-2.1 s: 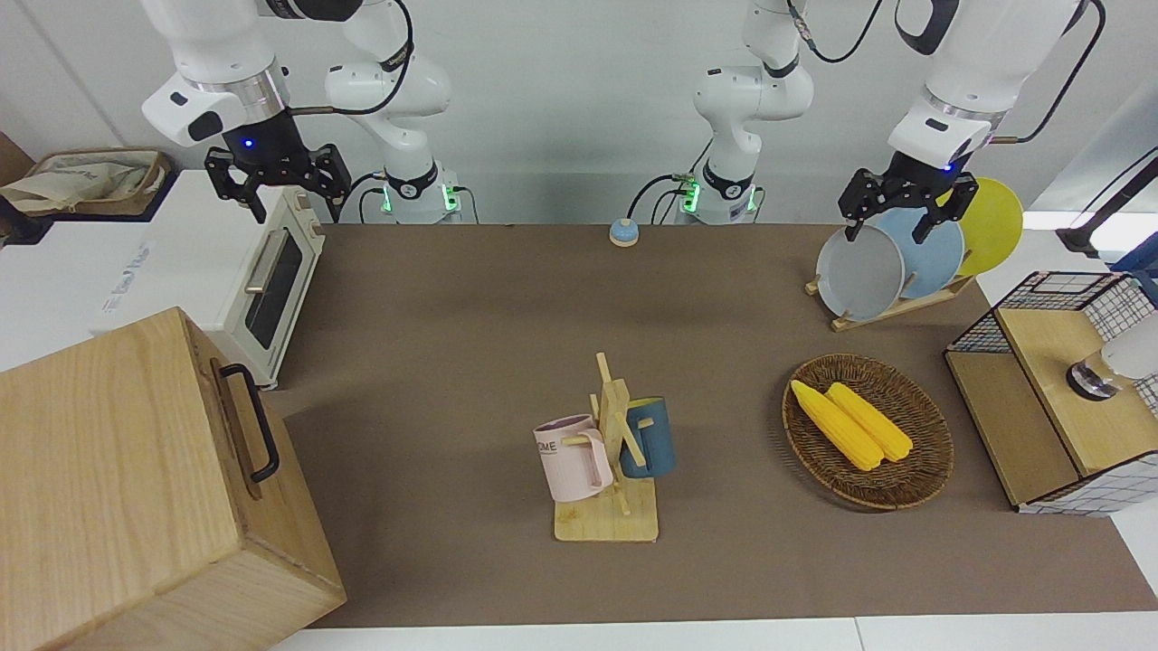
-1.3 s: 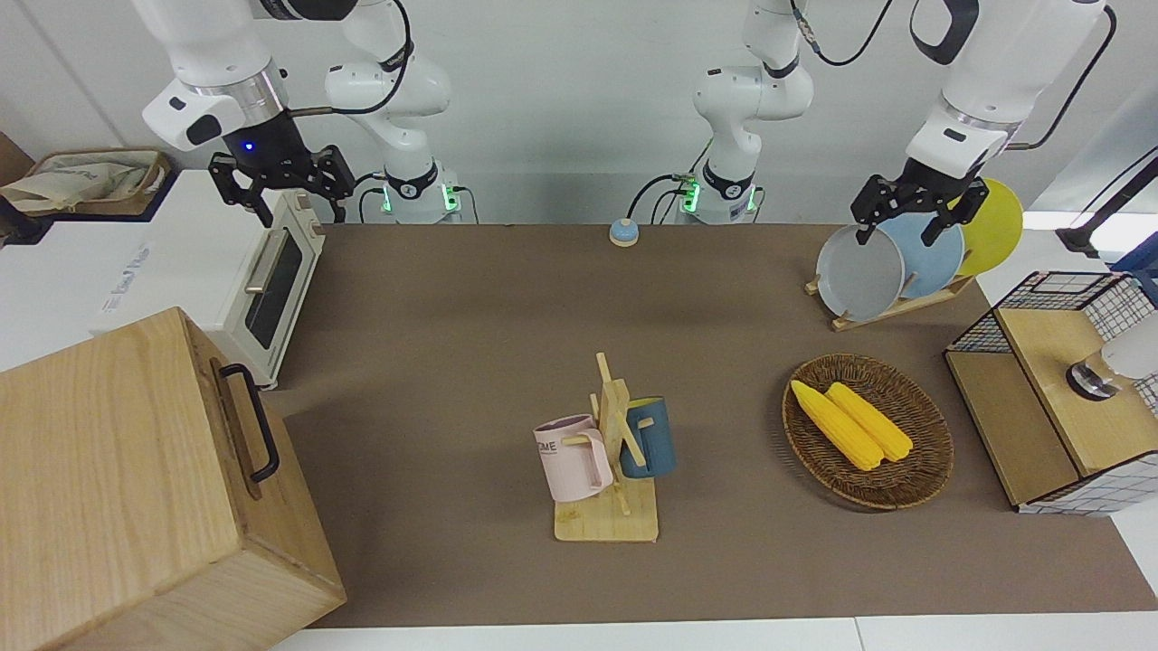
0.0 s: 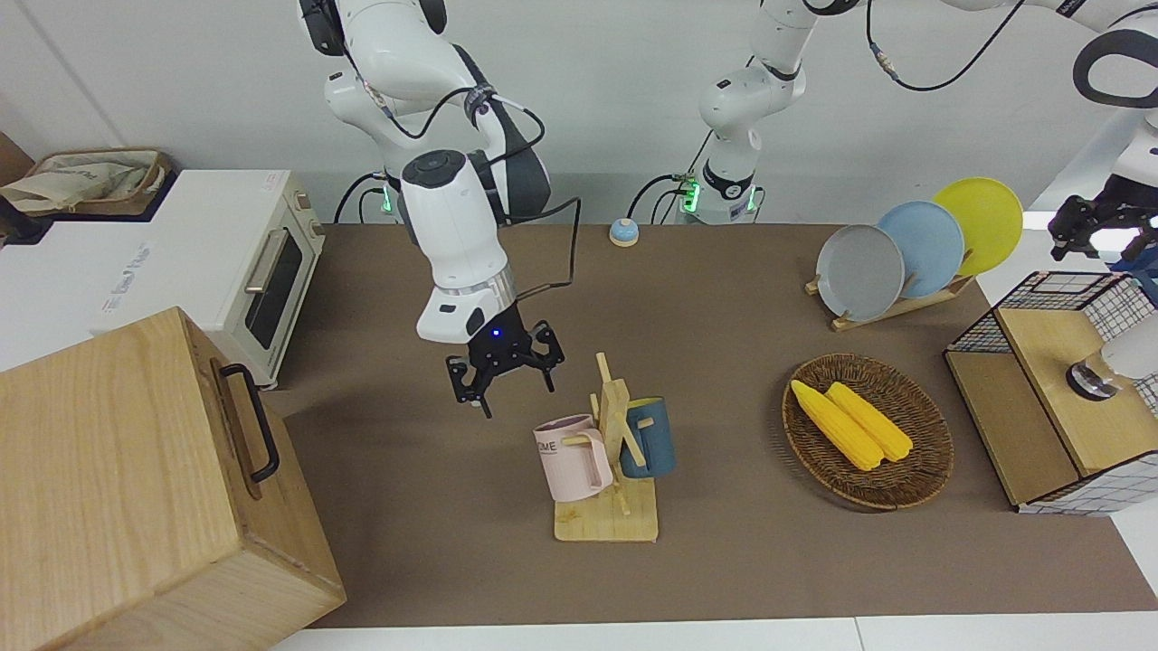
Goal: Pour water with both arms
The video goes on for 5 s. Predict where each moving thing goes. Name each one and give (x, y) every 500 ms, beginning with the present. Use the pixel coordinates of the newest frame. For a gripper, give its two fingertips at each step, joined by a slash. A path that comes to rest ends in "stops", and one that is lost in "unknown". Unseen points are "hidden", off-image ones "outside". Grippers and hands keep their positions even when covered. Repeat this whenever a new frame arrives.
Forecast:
pink mug: (574, 458) (574, 458) (574, 468) (524, 461) (474, 453) (443, 438) (489, 393) (539, 352) (610, 323) (663, 313) (685, 316)
white bottle with silver cap: (1122, 358) (1122, 358) (1122, 358) (1122, 358) (1122, 358) (1124, 356) (1133, 347) (1135, 334) (1113, 306) (1069, 282) (981, 269)
left gripper: (489, 416)/(552, 391) (519, 470)/(568, 439) (536, 474)/(546, 458) (486, 465)/(498, 448) (437, 456)/(450, 439) (408, 439)/(421, 424) (460, 393)/(473, 382) (516, 350)/(528, 343) (588, 318)/(601, 311) (641, 308)/(654, 300) (663, 311)/(676, 303)
right gripper: (1057, 259)/(1124, 262) (1092, 286)/(1146, 292) (1106, 322)/(1122, 333) (1106, 332)/(1121, 345) (1107, 343)/(1121, 357) (1111, 349)/(1123, 365) (1127, 338)/(1140, 353) (1133, 324)/(1145, 339) (1099, 301)/(1109, 316) (1032, 286)/(1041, 301) (942, 275)/(951, 289)

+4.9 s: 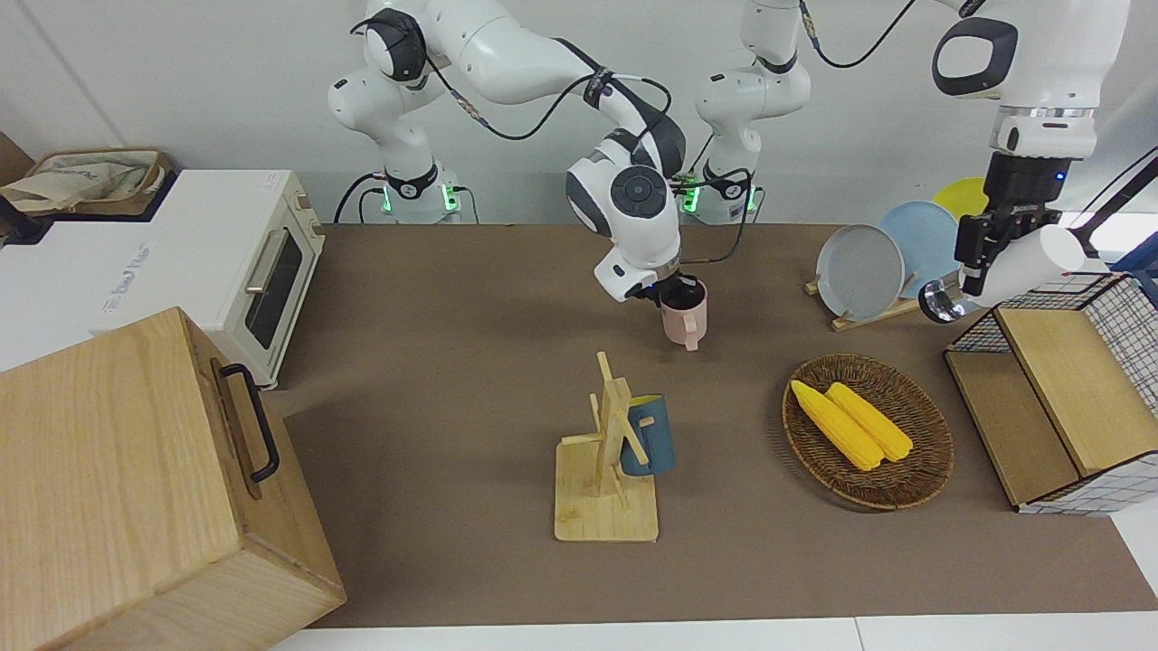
white bottle with silver cap: (1006, 273) (913, 259) (856, 265) (819, 268) (811, 268) (783, 255) (753, 252) (727, 255) (704, 259) (703, 266) (700, 273)
left gripper: (662, 309)/(675, 300) (666, 318)/(678, 310) (658, 320)/(689, 315) (649, 311)/(698, 308) (618, 289)/(676, 291) (513, 268)/(576, 270) (412, 254)/(479, 254) (324, 242)/(395, 242) (248, 231)/(322, 231) (254, 226)/(329, 222) (264, 224)/(338, 221)
right gripper: (966, 278)/(975, 293) (875, 265)/(885, 279) (819, 267)/(846, 273) (784, 266)/(821, 270) (776, 266)/(814, 269) (751, 255)/(792, 257) (724, 252)/(767, 253) (701, 257)/(745, 256) (680, 260)/(726, 259) (680, 265)/(725, 265) (678, 271)/(722, 271)

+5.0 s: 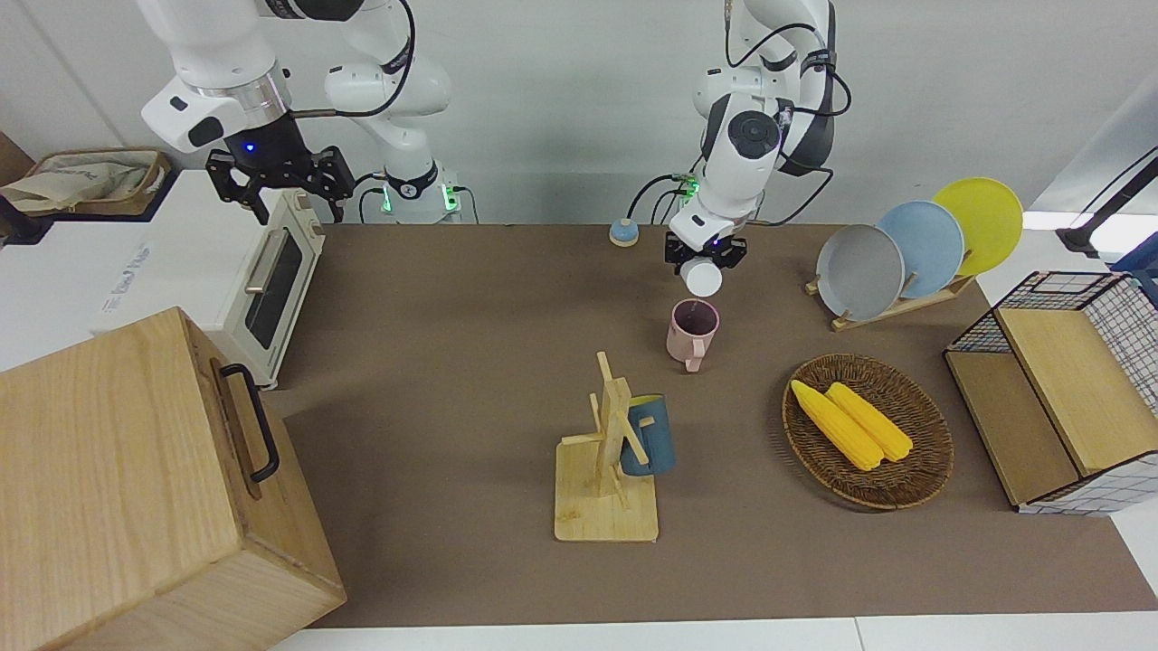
white bottle with silver cap: (700, 273) (701, 279) (709, 280) (711, 280) (713, 278) (717, 276) (727, 273) (783, 288) (886, 300) (1011, 281) (1094, 289)
right gripper: (678, 271)/(722, 271) (679, 275)/(722, 275) (686, 275)/(729, 275) (688, 275)/(731, 275) (689, 273)/(733, 273) (691, 277)/(737, 275) (701, 277)/(746, 274) (752, 294)/(792, 293) (848, 303)/(864, 315) (970, 291)/(981, 307) (1076, 290)/(1087, 307)

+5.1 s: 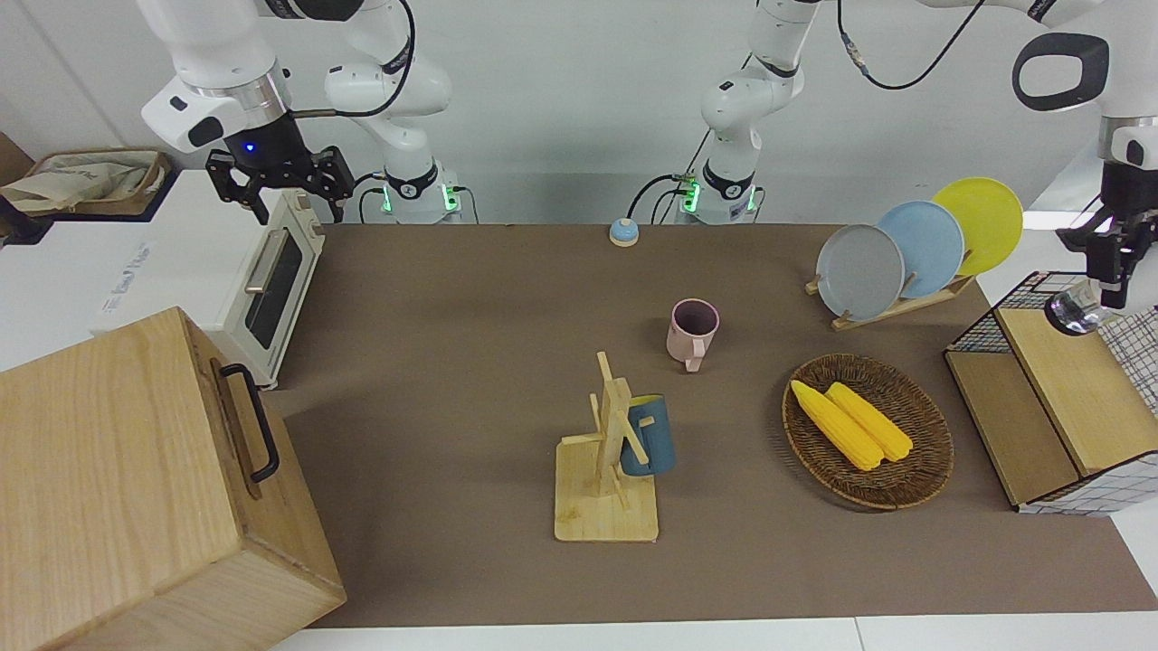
white bottle with silver cap: (1113, 293) (1119, 311) (1125, 329) (1130, 346) (1122, 354) stops
right gripper: (1104, 291)/(1115, 307) (1110, 307)/(1122, 322) (1117, 322)/(1129, 337) (1122, 337)/(1135, 352) (1106, 347)/(1118, 363) (1099, 349)/(1111, 365) (1095, 345)/(1108, 361) (1097, 337)/(1110, 355) (1092, 319)/(1123, 331) (1075, 291)/(1134, 287) (1035, 275)/(1094, 267)

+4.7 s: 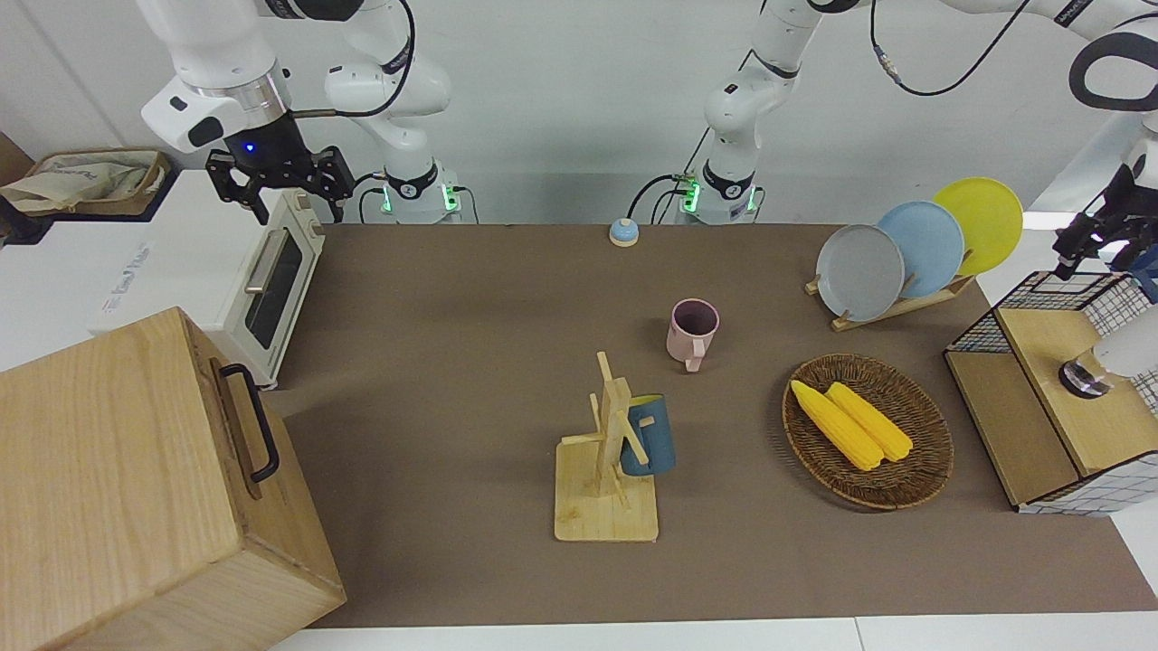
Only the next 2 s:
right gripper: (1060, 277)/(1120, 269) (1013, 273)/(1071, 264) (967, 277)/(1027, 272) (911, 277)/(975, 277) (848, 271)/(916, 275)

